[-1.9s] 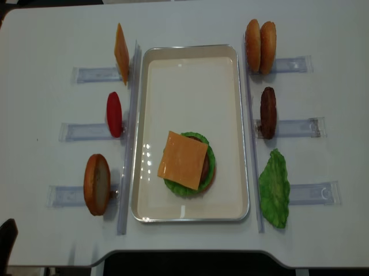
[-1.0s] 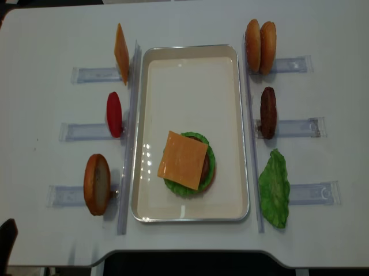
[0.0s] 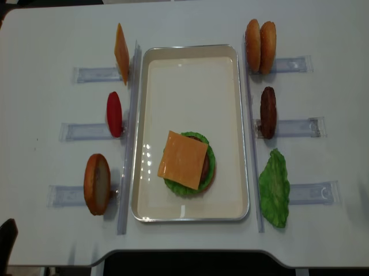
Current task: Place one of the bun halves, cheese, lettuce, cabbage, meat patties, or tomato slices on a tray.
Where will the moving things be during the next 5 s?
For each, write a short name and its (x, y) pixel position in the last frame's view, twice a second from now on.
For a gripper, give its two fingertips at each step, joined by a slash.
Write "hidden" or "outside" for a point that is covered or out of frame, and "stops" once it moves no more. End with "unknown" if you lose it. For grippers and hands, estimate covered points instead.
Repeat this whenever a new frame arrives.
right gripper: outside outside (356, 19)/(368, 20) (346, 7)/(368, 8) outside outside (333, 5)/(362, 6) outside (248, 18)/(275, 16) (242, 7)/(269, 6) (237, 24)/(262, 21)

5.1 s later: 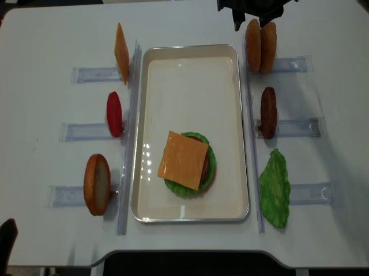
sesame top bun: (253, 45) (253, 45) (253, 45) (253, 45) (253, 46) (253, 46) (250, 45) (233, 51) (207, 71) (194, 98) (189, 128)
right gripper: (236, 30)/(261, 27) (237, 36)/(261, 32) (238, 41)/(262, 35) (242, 40)/(261, 36) (247, 38)/(259, 35) (247, 39)/(260, 35) (244, 36)/(257, 32) (228, 39)/(242, 37) (205, 56)/(219, 56) (194, 82)/(207, 83) (190, 113)/(203, 115)

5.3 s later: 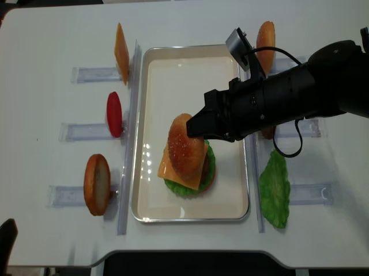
sesame top bun: (186, 147) (182, 149) (181, 153) (180, 152) (180, 153) (184, 153) (186, 153) (187, 155) stops
right gripper: (188, 133)/(201, 136) (184, 134)/(197, 138) (183, 138)/(196, 141) (182, 137)/(196, 140) (183, 137)/(196, 140) (183, 134)/(200, 141) (188, 129)/(205, 137) (192, 127)/(210, 135) (205, 114)/(226, 117) (222, 96)/(246, 94) (271, 66)/(297, 63)

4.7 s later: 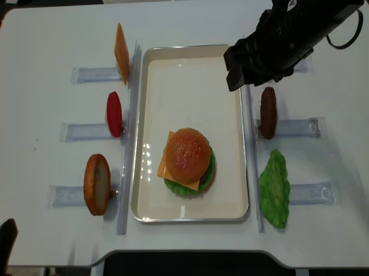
right gripper: (229, 89)/(255, 84) (294, 54)/(321, 52) (357, 55)/(368, 55) outside outside outside outside outside outside outside outside

